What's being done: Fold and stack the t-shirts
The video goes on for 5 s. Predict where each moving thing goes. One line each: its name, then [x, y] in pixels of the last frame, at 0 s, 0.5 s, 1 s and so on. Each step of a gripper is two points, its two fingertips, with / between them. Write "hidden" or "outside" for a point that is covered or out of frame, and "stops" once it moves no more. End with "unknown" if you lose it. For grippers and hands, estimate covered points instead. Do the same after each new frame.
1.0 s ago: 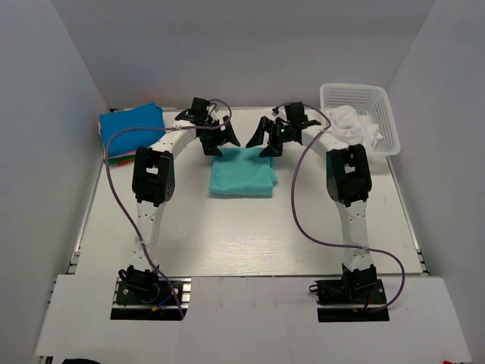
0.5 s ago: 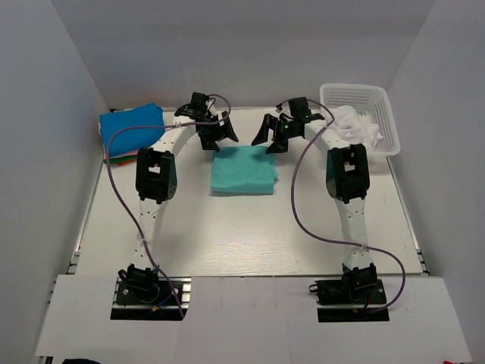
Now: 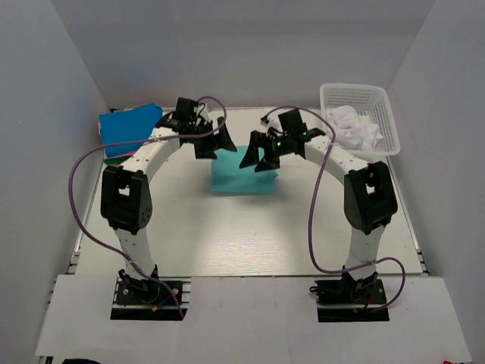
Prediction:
folded teal t-shirt: [243, 170] [241, 172] [236, 172] [236, 173] [237, 175] [239, 174] [226, 156] [199, 137] [166, 126] [156, 114] [147, 115]
robot's left gripper: [218, 157]/[236, 149] [223, 191]/[239, 182] [213, 181]/[232, 173] [199, 171]/[219, 161] [200, 175]/[219, 167] [208, 177]/[219, 174] [215, 156]/[215, 156] [189, 122]/[189, 122] [152, 107]/[152, 107] [143, 92]/[143, 92] [124, 101]/[124, 101]
robot's right gripper: [240, 166]/[255, 170] [246, 189]/[259, 196] [258, 190]/[273, 194] [229, 164]/[240, 166] [227, 179]/[239, 183] [236, 141]/[245, 141] [266, 151]/[278, 155] [287, 148]/[305, 149] [293, 150]/[313, 150] [289, 146]/[308, 147] [284, 148]/[302, 151]

